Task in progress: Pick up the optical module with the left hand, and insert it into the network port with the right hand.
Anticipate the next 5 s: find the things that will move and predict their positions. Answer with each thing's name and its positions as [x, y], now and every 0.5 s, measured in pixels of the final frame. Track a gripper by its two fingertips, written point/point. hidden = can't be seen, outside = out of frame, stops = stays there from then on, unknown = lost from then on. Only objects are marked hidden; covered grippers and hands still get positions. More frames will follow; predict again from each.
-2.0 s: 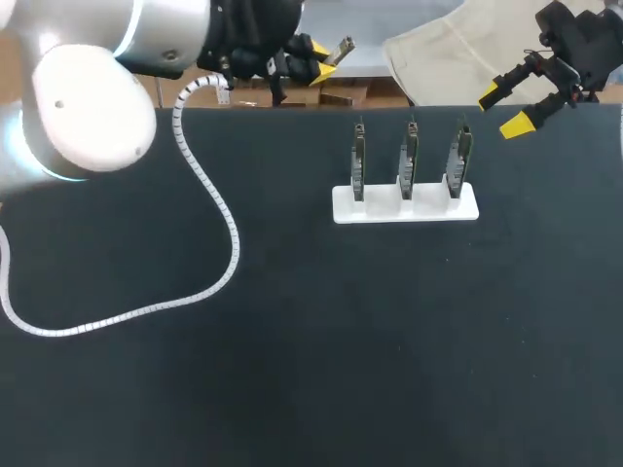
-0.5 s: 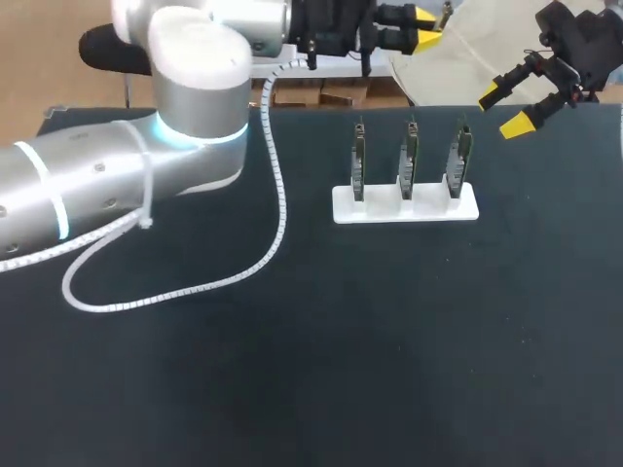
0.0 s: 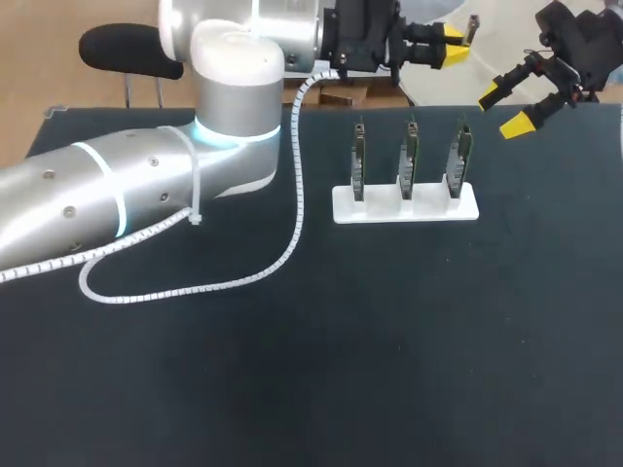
small metal optical module: [470, 34] [472, 41] [472, 55] [475, 64] [478, 73] [476, 81] [476, 85] stops
robot's left gripper: [465, 44]/[466, 51] [468, 54]/[469, 60] [468, 70]/[469, 76] [470, 77]/[471, 82] [474, 87]/[475, 93] [469, 95]/[471, 100] stops

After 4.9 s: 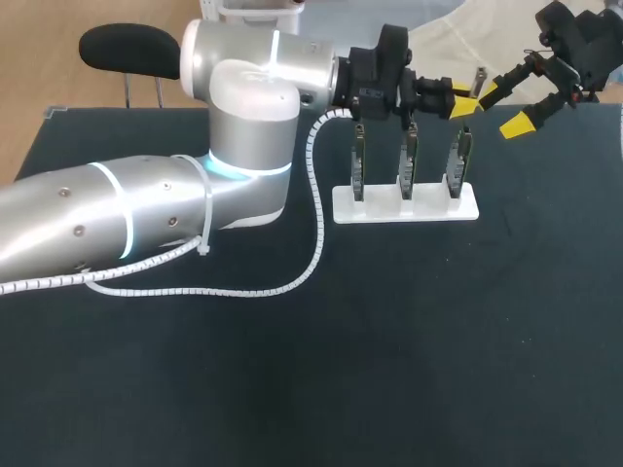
robot's left gripper: [472, 98]/[473, 103] [473, 98]/[474, 103] [473, 98]/[474, 103] [473, 98]/[474, 103] [473, 98]/[474, 103] [473, 98]/[474, 103] [473, 98]/[474, 103] [473, 98]/[474, 103] [473, 98]/[474, 103] [473, 98]/[474, 104] [470, 84]/[477, 118]
robot's right gripper: [501, 132]/[480, 106] [507, 121]/[492, 95] [509, 89]/[496, 57] [496, 95]/[483, 60] [490, 97]/[478, 60] [482, 96]/[472, 61] [482, 94]/[470, 60] [481, 94]/[469, 60] [477, 83]/[472, 71] stops

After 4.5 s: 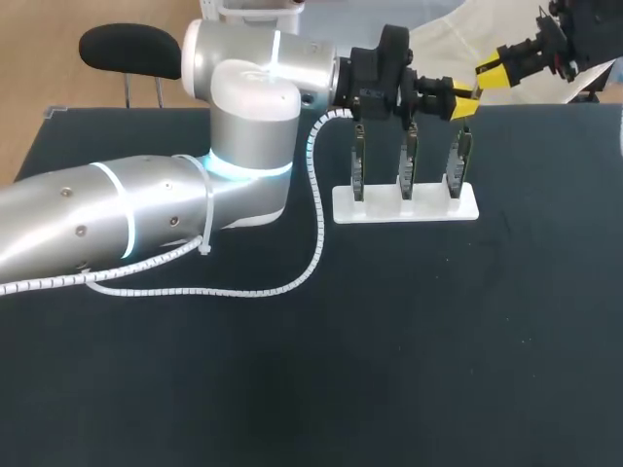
small metal optical module: [479, 88] [479, 88] [478, 88] [478, 89] [477, 90] [479, 90] [479, 90] [478, 91] [478, 92] [476, 97] [473, 104]
robot's left gripper: [473, 98]/[474, 104] [470, 84]/[477, 118] [467, 79]/[474, 119] [459, 83]/[467, 120] [460, 96]/[464, 132] [456, 100]/[462, 134] [453, 100]/[460, 135] stops
robot's right gripper: [477, 80]/[475, 75] [477, 80]/[476, 75] [477, 78]/[475, 73] [477, 79]/[476, 74] [477, 80]/[475, 75] [478, 81]/[476, 76] [479, 81]/[477, 75] [478, 80]/[476, 74] [478, 79]/[476, 73] [474, 89]/[472, 84] [475, 95]/[472, 90]

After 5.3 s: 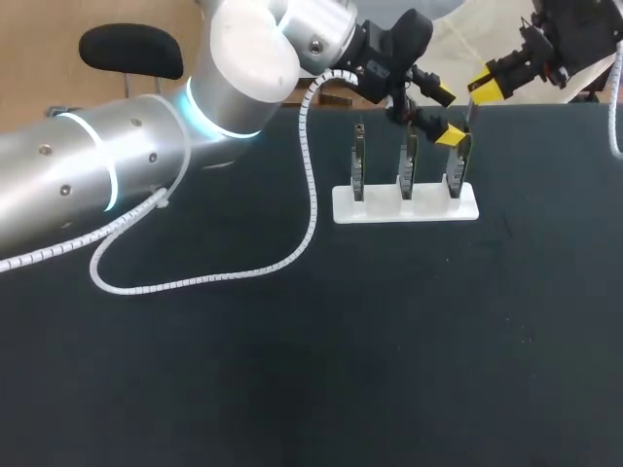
small metal optical module: [471, 106] [470, 108] [469, 111] [468, 111] [468, 112] [469, 113] [469, 113] [468, 114] [468, 116] stops
robot's right gripper: [471, 97]/[469, 91] [470, 102]/[467, 97] [468, 104]/[466, 98] [468, 103]/[465, 98] [468, 105]/[466, 100] [470, 104]/[468, 99] [469, 104]/[467, 99] [469, 106]/[466, 101] [468, 109]/[465, 103] [475, 118]/[462, 91] [489, 110]/[474, 78]

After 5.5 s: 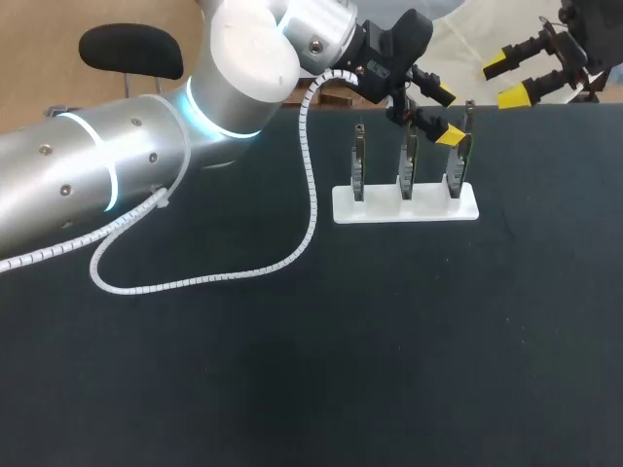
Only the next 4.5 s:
small metal optical module: [467, 120] [467, 120] [467, 120] [467, 122] [466, 129] [465, 136] [464, 140] stops
robot's right gripper: [496, 100]/[483, 75] [478, 85]/[477, 84] [468, 91]/[468, 91] [466, 97]/[466, 97] [465, 106]/[465, 106] [465, 113]/[465, 113] [466, 117]/[465, 116] stops

